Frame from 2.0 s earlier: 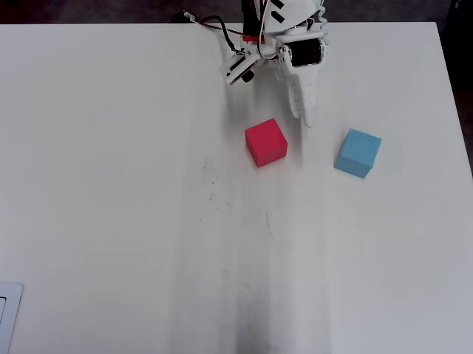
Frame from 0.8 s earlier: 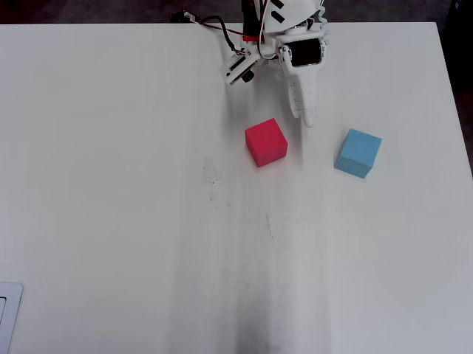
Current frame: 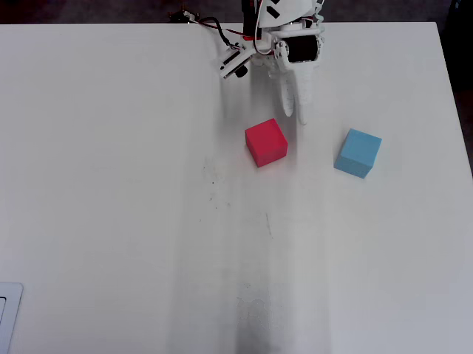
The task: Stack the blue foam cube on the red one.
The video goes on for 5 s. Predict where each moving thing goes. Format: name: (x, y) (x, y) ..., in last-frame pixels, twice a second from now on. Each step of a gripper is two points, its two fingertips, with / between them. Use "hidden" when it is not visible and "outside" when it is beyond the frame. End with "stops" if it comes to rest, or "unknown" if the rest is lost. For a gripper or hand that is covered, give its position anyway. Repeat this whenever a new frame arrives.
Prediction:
blue foam cube: (358, 153) (358, 153) (358, 153) (358, 153) (358, 153) (358, 153) (360, 156) (364, 160) (342, 151) (294, 130) (270, 125)
gripper: (294, 118)/(296, 121) (289, 104)/(298, 110) (304, 119)/(321, 129) (317, 133)/(340, 145) (330, 151)/(354, 162) (343, 148)/(365, 158) (342, 151)/(358, 159) (346, 153)/(356, 159) (342, 151)/(351, 159) (282, 116)/(286, 124) (257, 106)/(258, 116)

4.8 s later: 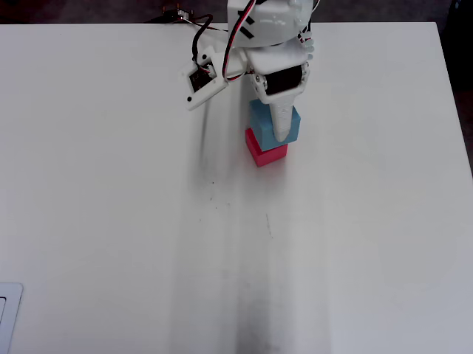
blue foam cube: (274, 124) (265, 126) (261, 131) stops
gripper: (265, 104)/(266, 114) (255, 103)/(255, 113) (253, 115)/(254, 125) (255, 108)/(256, 127) (263, 97)/(265, 109) (265, 77)/(267, 81) (264, 95)/(265, 98) (272, 108)/(274, 111) (275, 115)/(277, 119) (279, 120)/(281, 123) (278, 122)/(279, 125)

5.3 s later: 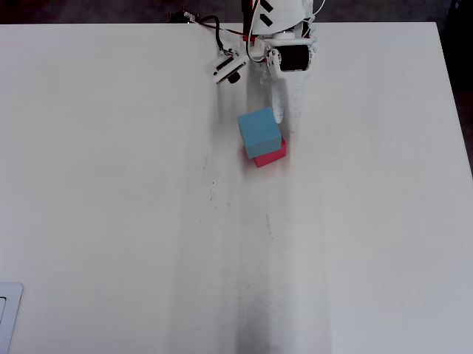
gripper: (278, 122)/(279, 125) (280, 124)/(281, 127) (282, 126)/(284, 129) (279, 129)/(281, 131) stops

